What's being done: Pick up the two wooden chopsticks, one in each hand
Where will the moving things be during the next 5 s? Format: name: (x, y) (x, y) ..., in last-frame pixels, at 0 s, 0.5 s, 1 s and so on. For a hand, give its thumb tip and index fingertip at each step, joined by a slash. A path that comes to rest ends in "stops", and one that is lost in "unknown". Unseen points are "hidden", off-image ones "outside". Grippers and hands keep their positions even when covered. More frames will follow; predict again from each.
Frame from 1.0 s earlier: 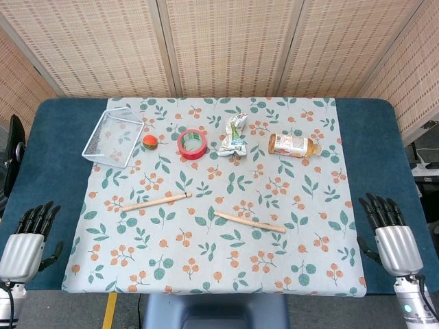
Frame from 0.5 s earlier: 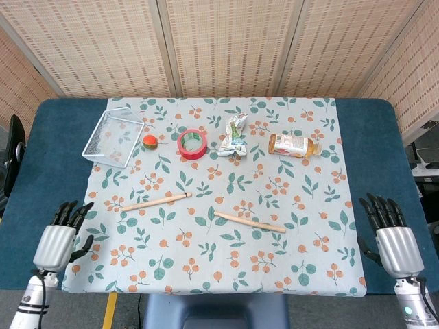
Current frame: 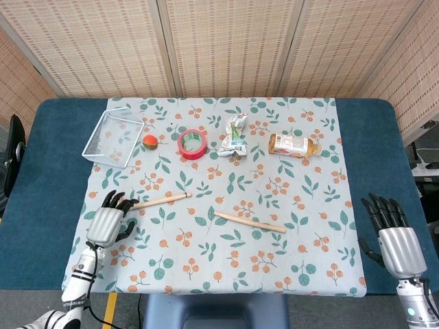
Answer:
wooden chopstick: (156, 202) (156, 202) (156, 202) (155, 206) (154, 208) (153, 210) (152, 210) (154, 210) (152, 209) (139, 208) (133, 206)
small orange ball: (150, 142) (150, 142) (150, 142) (150, 142) (148, 144) (145, 146) stops
left robot hand: (133, 222)/(138, 201) (143, 217)/(148, 198) (146, 212)/(150, 199) (146, 210)/(149, 199) (145, 210)/(148, 200) (145, 211)/(147, 202) (144, 212)/(147, 203) (145, 212)/(146, 204) (143, 213)/(144, 205) (129, 213)/(130, 205) (124, 211)/(125, 203)
right robot hand: (360, 239)/(363, 199) (359, 240)/(360, 202) (363, 242)/(364, 202) (363, 242)/(364, 202) (363, 242)/(364, 202) (362, 242)/(363, 202) (361, 243)/(362, 203) (359, 244)/(359, 205) (339, 249)/(336, 212) (294, 240)/(289, 214) (268, 236)/(263, 217)

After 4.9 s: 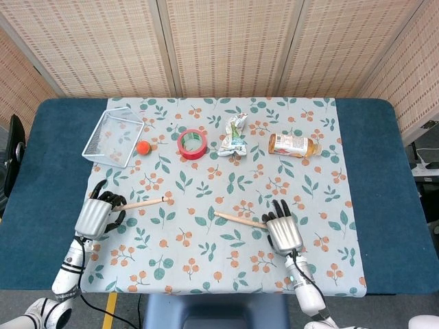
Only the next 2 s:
wooden chopstick: (134, 206) (132, 206) (131, 206) (131, 204) (145, 203)
wooden chopstick: (250, 222) (249, 224) (249, 228) (246, 224) (224, 222)
left robot hand: (124, 211)/(125, 203) (123, 211)/(124, 203) (122, 212)/(123, 204) (122, 211)/(123, 203) (136, 210)/(137, 201)
right robot hand: (269, 236)/(263, 217) (267, 233)/(262, 217) (265, 233)/(261, 219) (264, 232)/(262, 219) (245, 230)/(244, 217)

